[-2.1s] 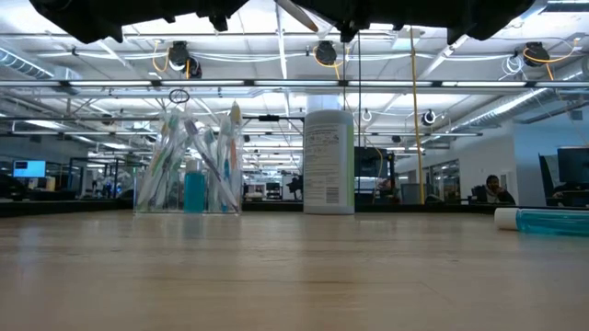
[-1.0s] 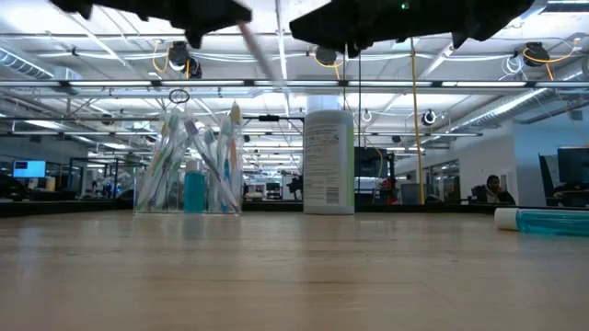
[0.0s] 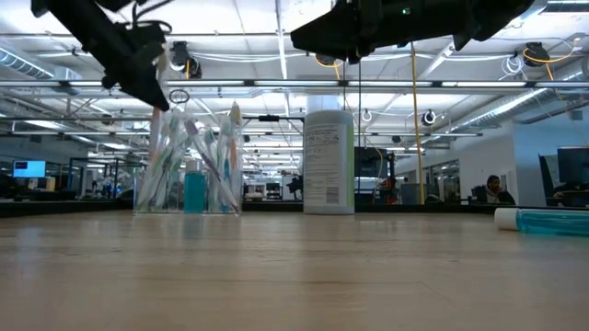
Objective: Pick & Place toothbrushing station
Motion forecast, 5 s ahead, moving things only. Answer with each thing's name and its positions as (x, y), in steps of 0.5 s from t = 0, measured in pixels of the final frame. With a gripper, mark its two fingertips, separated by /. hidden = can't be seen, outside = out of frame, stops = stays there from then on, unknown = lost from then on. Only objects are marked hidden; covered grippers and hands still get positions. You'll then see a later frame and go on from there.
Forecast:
wrapped orange toothbrush: (159, 103) (157, 146) (152, 161) (151, 163) stops
robot's left gripper: (168, 108)/(168, 108) (163, 146)/(165, 145) (152, 151)/(155, 151) (151, 174)/(155, 174) (151, 175)/(155, 175) (148, 174)/(155, 175) (132, 166)/(142, 168) (121, 150)/(133, 149) (155, 127)/(165, 122) (166, 125)/(175, 119) (172, 131)/(181, 126)
robot's right gripper: (292, 36)/(294, 43) (292, 36)/(294, 43) (292, 36)/(294, 43) (292, 36)/(294, 43) (292, 36)/(294, 43) (292, 37)/(294, 43) (292, 37)/(294, 43) (310, 84)/(312, 88) (468, 188)/(462, 189) (499, 204)/(500, 202) (498, 198)/(504, 198)

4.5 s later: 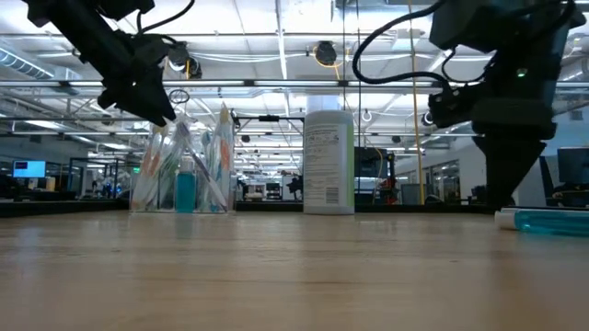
small teal mouthwash bottle: (545, 221) (548, 221) (552, 221) (518, 191) (352, 66) (296, 27) (275, 12) (278, 9) (278, 3) stops
robot's left gripper: (166, 125)/(175, 119) (172, 131)/(181, 126) (175, 130)/(184, 125) (175, 130)/(184, 125) (204, 102)/(205, 94) (247, 54)/(239, 44) (263, 53)/(252, 44) outside outside stops
robot's right gripper: (499, 204)/(500, 202) (498, 198)/(504, 198) (526, 225)/(532, 224) (501, 221)/(505, 223) (329, 20)/(326, 33) outside outside outside outside stops

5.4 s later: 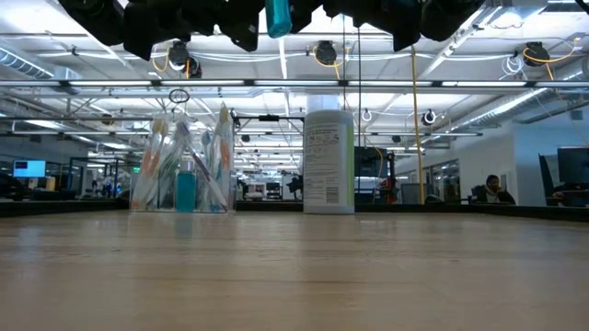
small teal mouthwash bottle: (278, 4) (272, 3) (275, 1) (273, 1) (271, 1) (278, 22) (280, 32) (279, 34) (279, 35) (273, 71) (192, 179)
robot's left gripper: outside outside outside outside outside (283, 56)/(285, 50) (284, 34)/(292, 26) (290, 24)/(295, 14) (291, 25)/(294, 16) (292, 31)/(294, 24) (289, 53)/(292, 47)
robot's right gripper: outside outside outside outside outside outside/(273, 5) (270, 10)/(275, 18) (268, 3)/(272, 12) (267, 1)/(270, 10) outside/(271, 11) (266, 10)/(272, 21)

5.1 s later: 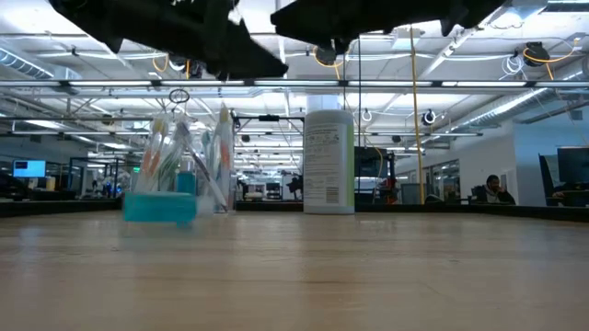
small teal mouthwash bottle: (167, 207) (143, 217) (143, 217) (144, 217) (134, 217) (158, 177) (181, 67) (169, 125) (169, 124) (173, 141) (174, 143)
robot's left gripper: (285, 69)/(288, 65) (238, 148)/(241, 147) (206, 178)/(211, 170) (191, 203)/(194, 196) (170, 231)/(171, 230) (191, 185)/(190, 183) (204, 58)/(208, 55) (181, 108)/(187, 105) (178, 108)/(183, 107) (182, 126)/(188, 125) (182, 129)/(188, 128)
robot's right gripper: (272, 22)/(276, 31) (303, 74)/(305, 79) (308, 83)/(310, 88) (322, 104)/(323, 108) stops

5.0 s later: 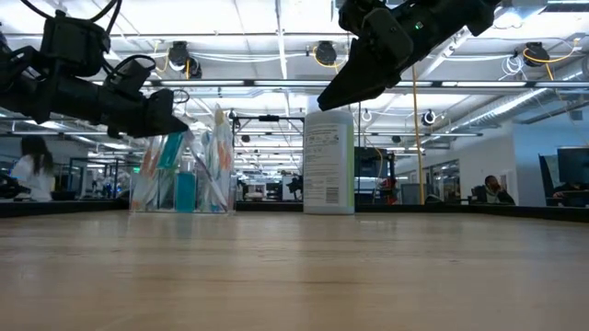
small teal mouthwash bottle: (174, 143) (184, 149) (178, 165) (170, 186) stops
robot's left gripper: (182, 129)/(188, 128) (194, 134)/(200, 134) (190, 146)/(198, 146) (189, 146)/(200, 146) (189, 139)/(198, 139) (177, 130)/(185, 130) (200, 69)/(200, 61) (171, 16)/(170, 15) (128, 17)/(127, 16) (128, 28)/(127, 27) (141, 42)/(140, 41)
robot's right gripper: (321, 102)/(322, 107) (320, 101)/(322, 106) (320, 101)/(322, 106) (320, 101)/(322, 106) (321, 102)/(321, 105) (321, 102)/(321, 105) (322, 101)/(322, 104) (379, 83)/(379, 84) (427, 64)/(427, 64) (456, 56)/(456, 56) (461, 74)/(461, 74)

